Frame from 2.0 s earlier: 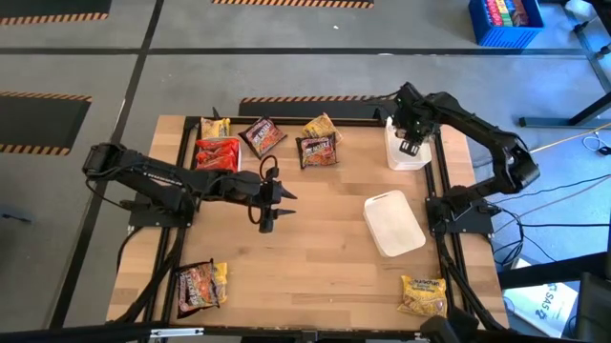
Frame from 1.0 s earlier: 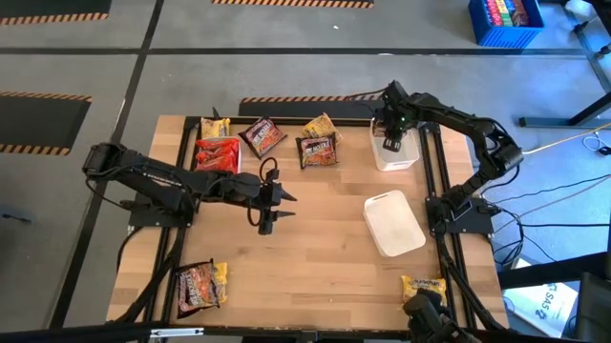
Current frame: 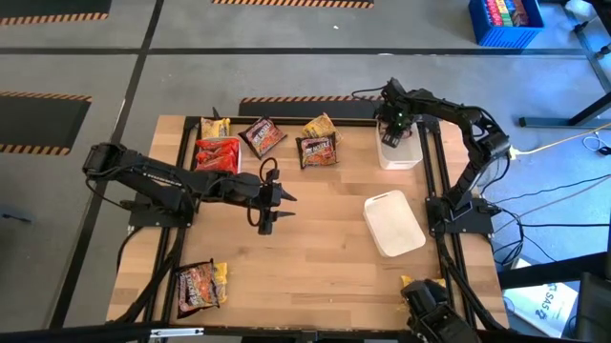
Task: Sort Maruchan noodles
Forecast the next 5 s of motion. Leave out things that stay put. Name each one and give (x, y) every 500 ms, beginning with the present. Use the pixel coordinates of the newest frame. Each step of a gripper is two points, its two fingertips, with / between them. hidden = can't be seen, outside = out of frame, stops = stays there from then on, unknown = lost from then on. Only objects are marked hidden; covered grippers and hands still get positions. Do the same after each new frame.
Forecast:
black noodle packet: (317, 151) (317, 151) (317, 151) (317, 151) (317, 151) (317, 151) (317, 151) (318, 152) (313, 175) (310, 192) (309, 196)
robot's left gripper: (297, 201)/(295, 214) (297, 201)/(295, 214) (297, 201)/(295, 214) (297, 204)/(295, 217) (297, 204)/(295, 217) (297, 205)/(295, 218) (295, 191)/(296, 203) (294, 183)/(297, 193) (295, 184)/(298, 194) (301, 199)/(303, 209) (293, 186)/(298, 196)
robot's right gripper: (393, 133)/(396, 128) (395, 132)/(401, 122) (400, 128)/(407, 115) (397, 131)/(402, 118) (397, 130)/(402, 116) (382, 139)/(389, 126) (330, 153)/(337, 141) (319, 152)/(327, 142) (321, 180)/(327, 168) (321, 188)/(326, 175) (328, 203)/(332, 189)

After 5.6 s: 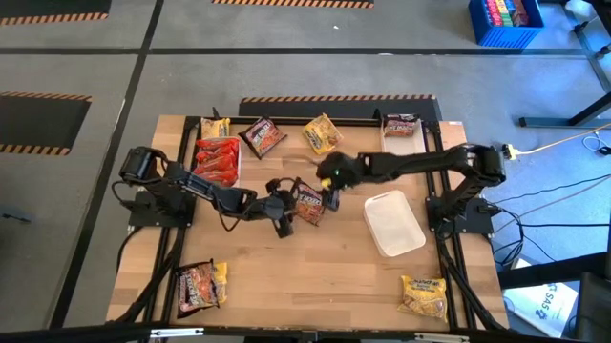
robot's left gripper: (298, 201)/(301, 212) (296, 205)/(299, 216) (295, 206)/(298, 216) (297, 206)/(300, 217) (299, 207)/(302, 217) (300, 206)/(303, 216) (292, 210)/(294, 221) (291, 216)/(292, 227) (298, 216)/(299, 227) (302, 213)/(304, 224) (301, 213)/(303, 223)
robot's right gripper: (316, 192)/(320, 178) (312, 196)/(316, 186) (310, 201)/(314, 192) (307, 209)/(312, 201) (306, 210)/(311, 204) (306, 211)/(310, 206) (308, 209)/(309, 205) (314, 201)/(314, 198) (313, 205)/(317, 193) (314, 206)/(318, 194) (311, 211)/(316, 202)

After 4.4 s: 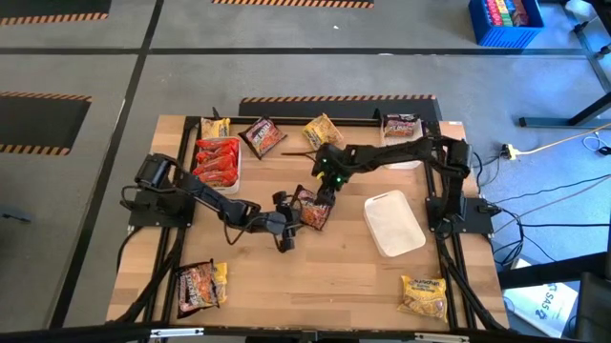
black noodle packet: (312, 208) (316, 209) (315, 212) (318, 213) (328, 202) (354, 177) (381, 153) (402, 134) stops
robot's right gripper: (314, 203)/(319, 192) (312, 210)/(316, 201) (304, 219)/(309, 210) (306, 216)/(307, 211) (316, 204)/(317, 199) (353, 173)/(354, 167) (390, 137)/(392, 130) (397, 134)/(398, 128) (392, 136)/(393, 130) (392, 135)/(393, 130) (392, 135)/(394, 124)

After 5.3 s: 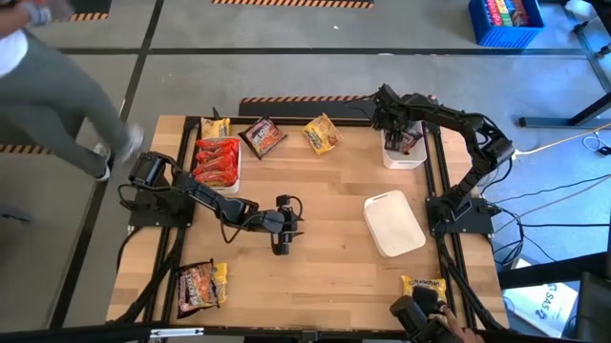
robot's right gripper: (393, 136)/(396, 124) (391, 134)/(394, 123) (405, 147)/(409, 141) (406, 147)/(406, 147) (403, 141)/(404, 141) (402, 144)/(403, 144) (393, 145)/(393, 145) (388, 138)/(388, 138) (402, 144)/(403, 144) (407, 149)/(407, 149) (411, 142)/(411, 142)

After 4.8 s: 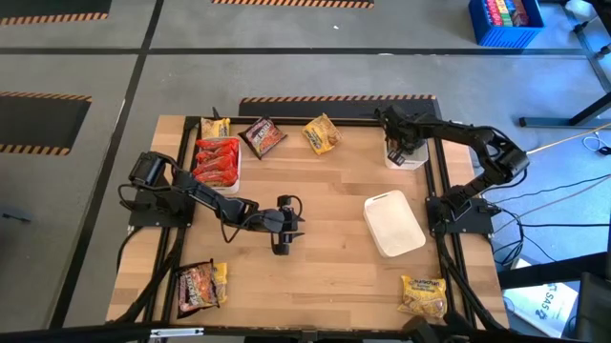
black noodle packet: (263, 136) (263, 136) (263, 136) (263, 136) (263, 136) (263, 136) (263, 137) (263, 137) (278, 161) (297, 191) (296, 196)
robot's left gripper: (305, 222)/(305, 233) (305, 221)/(305, 232) (296, 198)/(298, 209) (283, 157)/(289, 169) (258, 109)/(269, 120) (258, 112)/(268, 120) (261, 122)/(271, 130) (262, 128)/(271, 137) (278, 154)/(285, 165) (297, 187)/(301, 201) (284, 194)/(289, 209)
robot's right gripper: (410, 144)/(410, 144) (411, 142)/(412, 142) (365, 144)/(366, 143) (335, 158)/(340, 148) (315, 184)/(313, 168) (312, 198)/(308, 183) (312, 199)/(308, 185) (312, 198)/(308, 185) (322, 201)/(319, 188) (334, 214)/(332, 201) (320, 202)/(320, 188)

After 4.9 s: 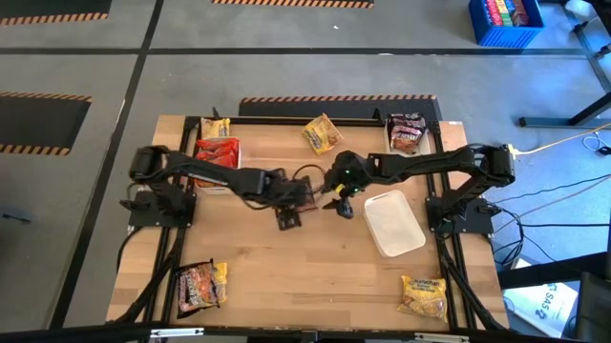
robot's left gripper: (291, 193)/(295, 209) (274, 196)/(281, 209) (275, 196)/(282, 208) (280, 198)/(285, 211) (286, 200)/(290, 214) (293, 203)/(297, 218) (292, 205)/(295, 220) (278, 196)/(282, 211) (283, 194)/(287, 210) (287, 185)/(293, 203) (300, 190)/(304, 209)
robot's right gripper: (322, 207)/(322, 193) (315, 195)/(317, 182) (311, 203)/(315, 192) (304, 210)/(307, 200) (301, 217)/(299, 208) (299, 213)/(300, 204) (298, 210)/(298, 204) (299, 211)/(299, 207) (311, 201)/(311, 196) (309, 201)/(308, 196) (301, 202)/(300, 196)

